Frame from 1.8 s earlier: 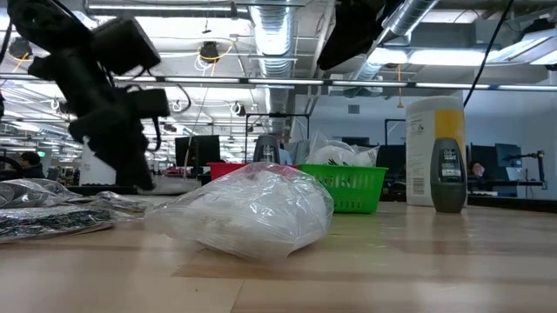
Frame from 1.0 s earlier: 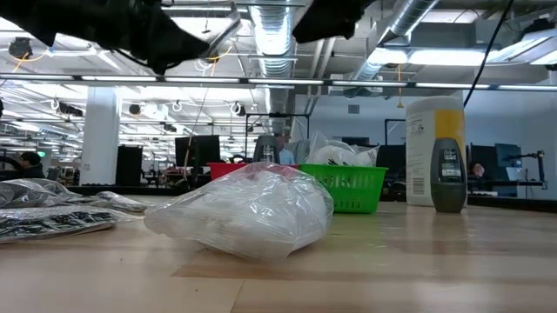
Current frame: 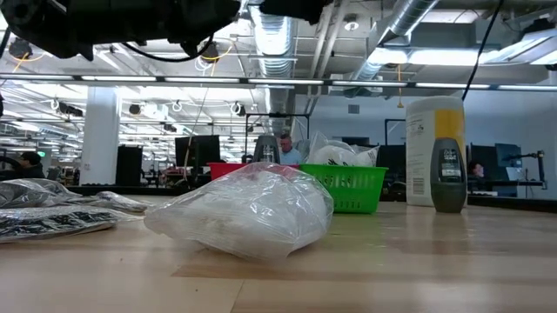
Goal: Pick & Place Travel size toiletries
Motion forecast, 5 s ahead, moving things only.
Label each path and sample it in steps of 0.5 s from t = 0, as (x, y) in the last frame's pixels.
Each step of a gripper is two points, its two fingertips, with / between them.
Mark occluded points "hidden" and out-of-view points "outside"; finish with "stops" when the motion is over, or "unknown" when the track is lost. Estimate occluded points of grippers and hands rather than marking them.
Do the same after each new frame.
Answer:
slim clear toiletry packet: (245, 1) (242, 3) (243, 3) (245, 4) (246, 10) (275, 65) (290, 111) (298, 140) (299, 142) (298, 152) hidden
robot's left gripper: (241, 11)/(240, 8) (240, 5)/(239, 2) (240, 8)/(240, 5) (241, 19)/(241, 14) (240, 34)/(241, 31) (237, 54)/(239, 52) (235, 49)/(235, 46) (232, 62)/(232, 59) (231, 66)/(231, 63) (224, 89)/(224, 86) (191, 139)/(187, 136)
robot's right gripper: outside/(259, 9) outside/(242, 6) outside outside outside/(249, 1) (272, 53)/(272, 55) (295, 111)/(296, 112) (305, 164)/(306, 165) (302, 166)/(305, 166) (297, 162)/(302, 164) (284, 127)/(290, 131)

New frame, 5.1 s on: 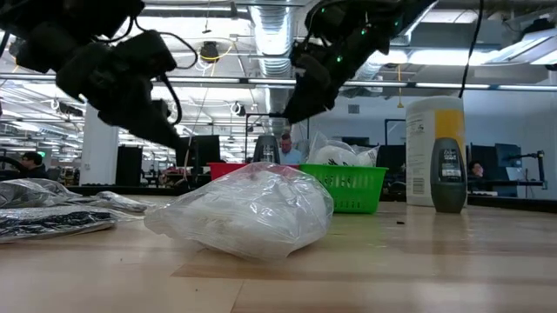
robot's left gripper: (184, 149)/(179, 145) (115, 181)/(105, 166) (55, 187)/(51, 176) (60, 189)/(56, 182) (26, 195)/(19, 188) outside outside outside outside outside outside
robot's right gripper: (283, 118)/(289, 123) (280, 103)/(285, 109) (281, 104)/(285, 110) (281, 104)/(285, 110) (283, 104)/(286, 111) (283, 105)/(286, 111) (283, 105)/(286, 111) (283, 105)/(287, 112) stops

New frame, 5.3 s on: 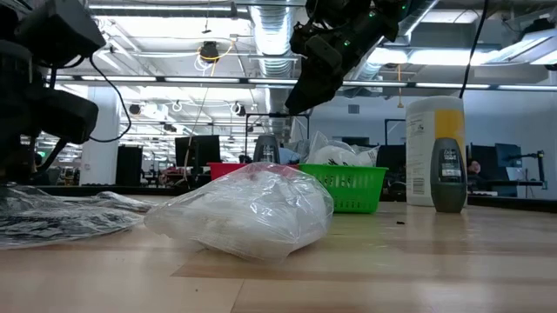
black eye mask in clear wrapper: (16, 198) (16, 186) (115, 143) (171, 87) (198, 84) (231, 71) (232, 63) (225, 61) (225, 69) (237, 89) (253, 110)
flat black item in clear bag: (52, 228) (68, 232) (87, 231) stops
robot's left gripper: outside outside (95, 86)/(95, 86) (155, 34)/(155, 34) (185, 38)/(185, 38) (225, 15)/(225, 15) (238, 18)/(238, 18) (237, 13)/(237, 13) (237, 33)/(237, 31) (225, 32)/(223, 24) (224, 33)/(222, 26)
robot's right gripper: (286, 108)/(289, 114) (287, 109)/(290, 115) (287, 108)/(289, 114) (272, 82)/(271, 91) (252, 45)/(249, 54) (251, 35)/(245, 44) (247, 42)/(242, 49) (246, 50)/(246, 52) (251, 55)/(251, 55) (259, 78)/(259, 78) (269, 95)/(269, 95)

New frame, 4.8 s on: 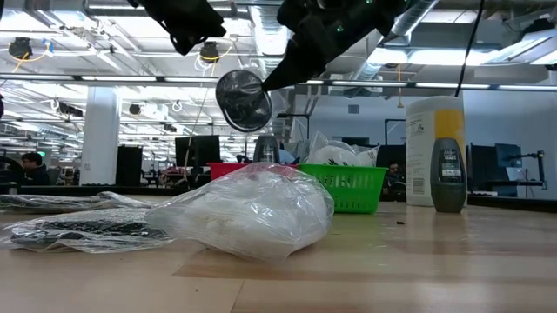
black eye mask in clear wrapper: (244, 101) (267, 124) (287, 146) (289, 156) (286, 157) hidden hidden hidden hidden hidden hidden
robot's left gripper: (224, 32)/(222, 25) (220, 51)/(218, 45) (220, 65)/(218, 59) (223, 61)/(221, 55) (225, 58)/(223, 52) (225, 58)/(223, 52) (222, 62)/(220, 56) (167, 107)/(162, 103) (130, 161)/(119, 156) (125, 184)/(109, 184) (119, 195)/(104, 197)
robot's right gripper: (263, 88)/(263, 88) (279, 108)/(279, 108) (297, 136)/(297, 136) (300, 151)/(300, 151) (295, 150)/(295, 150) (293, 149)/(297, 150) (287, 147)/(294, 149) (283, 104)/(288, 108) (277, 73)/(280, 81) (273, 62)/(274, 71) (273, 61)/(274, 70)

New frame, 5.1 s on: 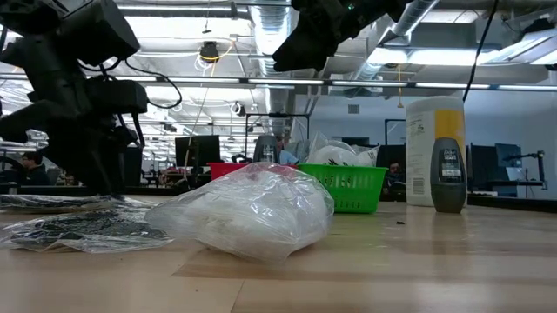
black eye mask in clear wrapper: (57, 204) (57, 204) (59, 202) (71, 193) (99, 172) (126, 152) (149, 135) (166, 122) (177, 112) (179, 107) (181, 103)
wrapped toothbrush kit: (120, 204) (120, 204) (132, 200) (144, 181) (157, 141) (170, 100) (180, 70) (187, 55) (192, 45) (193, 41) (193, 38)
robot's left gripper: (123, 193)/(109, 196) (122, 194)/(109, 195) (126, 208)/(118, 211) (131, 186)/(127, 186) (143, 159)/(140, 157) (157, 118)/(154, 114) (169, 84)/(166, 79) (178, 69)/(175, 65) (180, 65)/(178, 60) (183, 59)/(180, 55) (184, 56)/(181, 51)
robot's right gripper: (273, 61)/(274, 70) (273, 62)/(274, 71) (276, 65)/(276, 73) (277, 67)/(278, 75) (277, 63)/(277, 71) (264, 46)/(263, 56) (236, 34)/(235, 48) (228, 16)/(228, 33) (226, 10)/(226, 31) (206, 16)/(209, 37) (195, 19)/(200, 39)

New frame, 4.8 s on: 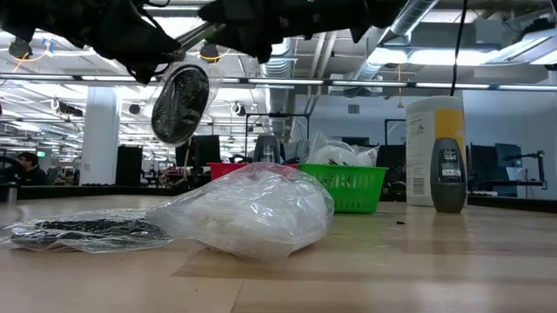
black eye mask in clear wrapper: (181, 103) (182, 103) (182, 103) (170, 210) stops
wrapped toothbrush kit: (193, 38) (193, 38) (193, 38) (195, 40) (230, 52) (253, 87) (276, 122) (286, 140) (289, 147) hidden hidden
robot's right gripper: (199, 19)/(204, 39) (195, 24)/(198, 39) (195, 24)/(196, 28) (199, 26)/(199, 30) (235, 37)/(235, 40) (253, 76)/(253, 78) (273, 111)/(273, 112) (287, 135)/(289, 137) (288, 136)/(290, 138) (286, 133)/(289, 136) (285, 132)/(290, 137)

